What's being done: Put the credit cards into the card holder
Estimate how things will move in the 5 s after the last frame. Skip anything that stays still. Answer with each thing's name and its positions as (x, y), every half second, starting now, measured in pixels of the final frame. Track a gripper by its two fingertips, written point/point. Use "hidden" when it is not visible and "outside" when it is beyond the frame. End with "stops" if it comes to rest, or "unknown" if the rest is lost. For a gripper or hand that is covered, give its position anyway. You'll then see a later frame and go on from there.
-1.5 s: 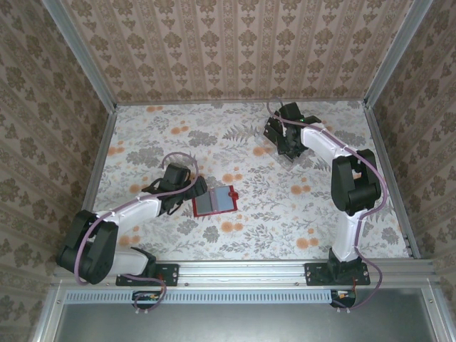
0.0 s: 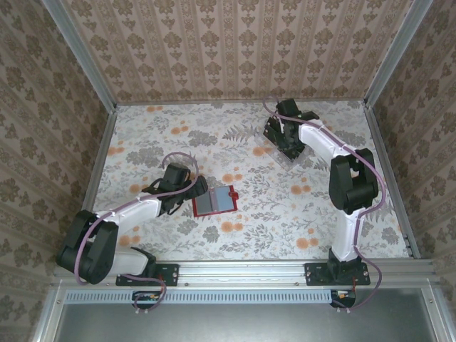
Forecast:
black credit card: (286, 152) (286, 151) (284, 149) (280, 147) (276, 143) (259, 151) (238, 172) (229, 179) (221, 187) (217, 191) (216, 195)
robot's left gripper: (180, 192)/(202, 184) (180, 192)/(201, 185) (180, 192)/(202, 184) (180, 192)/(202, 184) (180, 192)/(202, 184) (179, 191)/(201, 183) (175, 201)/(198, 195) (176, 204)/(200, 201) (173, 209)/(197, 204) stops
robot's right gripper: (284, 146)/(291, 144) (287, 146)/(294, 144) (284, 148)/(289, 147) (286, 148)/(288, 147) (283, 147)/(283, 146) (263, 140)/(263, 140) (238, 178)/(239, 178) (228, 179)/(229, 179) (223, 185)/(224, 186) (221, 191)/(221, 191) (219, 194)/(220, 194)

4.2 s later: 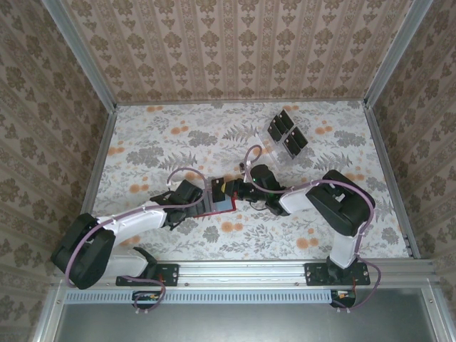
black credit card: (218, 190) (217, 193) (216, 196) (215, 198) (214, 199) (212, 199) (207, 200) (205, 200) (204, 200) (204, 200) (200, 200)
robot's left gripper: (172, 209)/(197, 204) (172, 209)/(197, 204) (173, 209)/(197, 204) (173, 209)/(197, 204) (173, 209)/(197, 204) (173, 209)/(197, 204) (173, 209)/(197, 203) (166, 208)/(189, 200) (161, 213)/(185, 204) stops
robot's right gripper: (222, 188)/(223, 188) (220, 192)/(220, 192) (219, 194)/(219, 194) (220, 198)/(220, 198) (219, 198)/(220, 198) (216, 198)/(216, 198) (211, 198)/(213, 199) (210, 198)/(217, 199) (213, 200)/(219, 200) (212, 200)/(214, 200) (208, 201)/(209, 201)

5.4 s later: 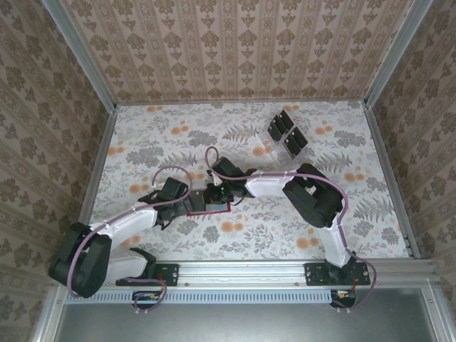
robot's left gripper: (161, 212)/(185, 203) (161, 209)/(184, 200) (162, 208)/(185, 199) (166, 206)/(189, 197) (175, 204)/(198, 197) stops
robot's right gripper: (205, 201)/(206, 201) (203, 201)/(205, 201) (201, 194)/(208, 194) (207, 198)/(215, 196) (217, 194)/(224, 191) (224, 192)/(232, 190) (213, 195)/(221, 193) (214, 195)/(222, 193) (224, 190)/(231, 189) (214, 193)/(222, 191) (216, 198)/(224, 196)

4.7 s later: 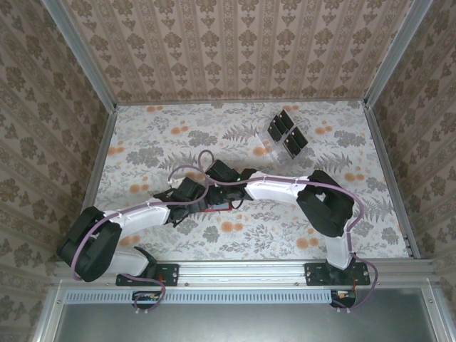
robot's left gripper: (175, 206)/(199, 200) (175, 206)/(199, 200) (175, 206)/(199, 200) (175, 206)/(198, 199) (175, 206)/(198, 199) (173, 207)/(197, 200) (181, 201)/(204, 196) (185, 198)/(208, 194) (180, 204)/(204, 200) (185, 203)/(209, 201) (185, 203)/(209, 201)
robot's right gripper: (211, 197)/(219, 195) (219, 196)/(227, 194) (219, 193)/(228, 192) (219, 192)/(228, 190) (214, 194)/(223, 192) (207, 194)/(215, 194) (207, 191)/(215, 193) stops

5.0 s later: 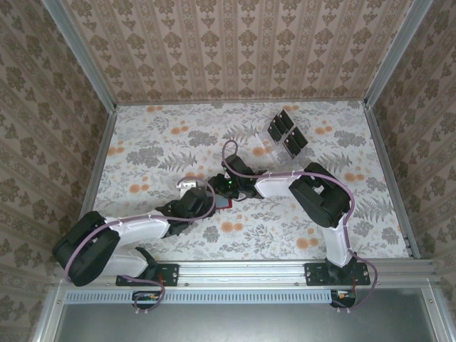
robot's left gripper: (185, 203)/(209, 201) (183, 203)/(207, 199) (183, 202)/(206, 199) (182, 203)/(205, 200) (182, 203)/(206, 201) (181, 203)/(205, 199) (181, 203)/(204, 199) (181, 203)/(204, 198) (176, 204)/(200, 198) (162, 202)/(185, 193) (162, 207)/(185, 198)
robot's right gripper: (208, 189)/(215, 192) (212, 188)/(220, 191) (215, 188)/(223, 191) (211, 191)/(219, 194) (210, 191)/(218, 194) (210, 188)/(220, 191) (212, 183)/(222, 186) (213, 187)/(223, 190) (206, 185)/(216, 189) (189, 184)/(199, 187) (188, 187)/(198, 189)

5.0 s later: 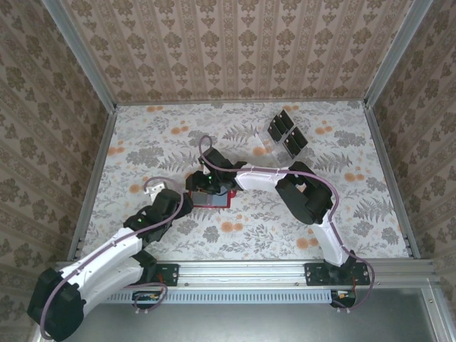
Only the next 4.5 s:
black credit card: (291, 146) (291, 146) (291, 146) (291, 146) (291, 146) (287, 139) (285, 135) (275, 136) (244, 156) (220, 180)
robot's left gripper: (162, 207)/(185, 198) (171, 198)/(195, 191) (176, 194)/(200, 189) (177, 192)/(201, 187) (176, 193)/(200, 187) (176, 193)/(200, 187) (175, 192)/(199, 187) (173, 190)/(196, 184) (170, 189)/(193, 182) (165, 194)/(189, 187)
robot's right gripper: (188, 187)/(198, 189) (239, 133)/(250, 136) (282, 131)/(294, 132) (286, 136)/(297, 135) (287, 141)/(295, 140) (289, 142)/(292, 142) (289, 141)/(290, 141) (287, 129)/(287, 129) (233, 158)/(233, 158) (222, 172)/(222, 173)

